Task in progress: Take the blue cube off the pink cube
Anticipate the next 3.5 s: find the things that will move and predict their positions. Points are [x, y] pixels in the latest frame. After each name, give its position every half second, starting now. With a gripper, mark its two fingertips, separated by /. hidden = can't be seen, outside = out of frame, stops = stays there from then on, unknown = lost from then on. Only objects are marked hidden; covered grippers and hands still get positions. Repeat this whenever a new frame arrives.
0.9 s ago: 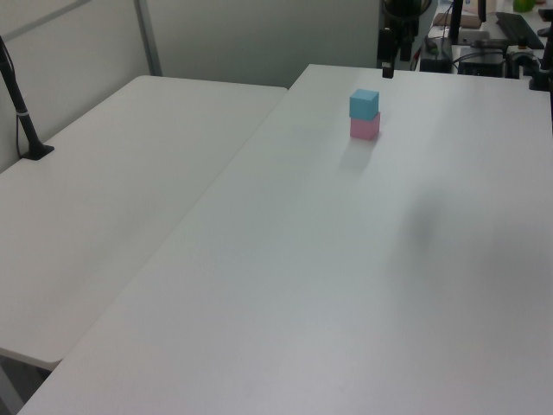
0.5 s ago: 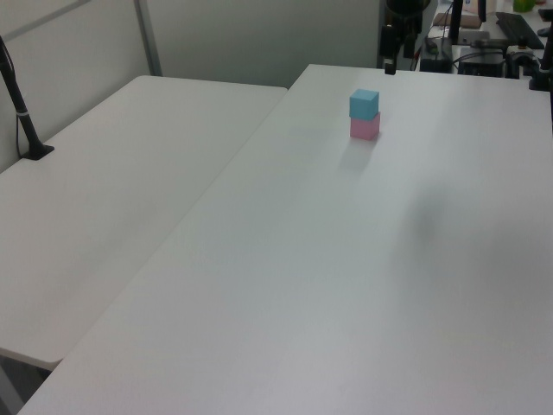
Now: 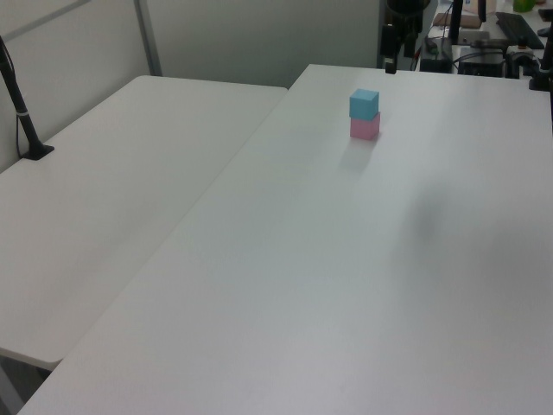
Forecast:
blue cube: [364, 105] [364, 105] [364, 105] [364, 105] [363, 105] [359, 105] [345, 118] [339, 145]
gripper: [408, 58]/[392, 73] [403, 58]/[389, 73] [390, 71]/[375, 85] [377, 86]/[361, 101] [373, 89]/[358, 104] [365, 91]/[356, 100] [347, 112]/[339, 121] [343, 133]/[333, 146]

